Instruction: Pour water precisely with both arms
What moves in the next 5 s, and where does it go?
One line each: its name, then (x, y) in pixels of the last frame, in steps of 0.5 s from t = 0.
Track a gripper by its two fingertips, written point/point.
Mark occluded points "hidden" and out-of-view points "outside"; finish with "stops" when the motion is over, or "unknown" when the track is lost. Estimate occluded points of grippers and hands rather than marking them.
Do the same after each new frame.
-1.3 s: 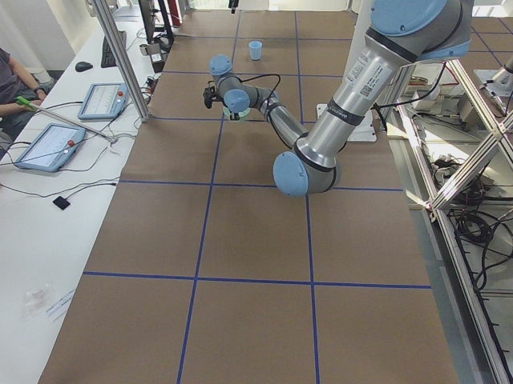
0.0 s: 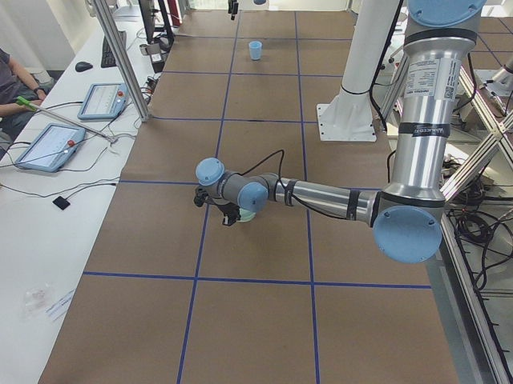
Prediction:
pale green bowl: (243, 212) (247, 225) stops
robot's left gripper: (238, 218)/(238, 218) (243, 232)/(243, 232) (236, 239)/(241, 223) (211, 246)/(219, 221) (209, 273)/(216, 246) (210, 280)/(214, 251) (210, 274)/(211, 245) (206, 276)/(209, 247) (200, 275)/(207, 247) (201, 275)/(209, 247) (204, 269)/(212, 241)
robot's right gripper: (232, 19)/(229, 13) (232, 19)/(229, 13) (232, 19)/(229, 12) (234, 12)/(231, 5) (241, 6)/outside (245, 10)/(243, 4) (247, 12)/(245, 5) stops

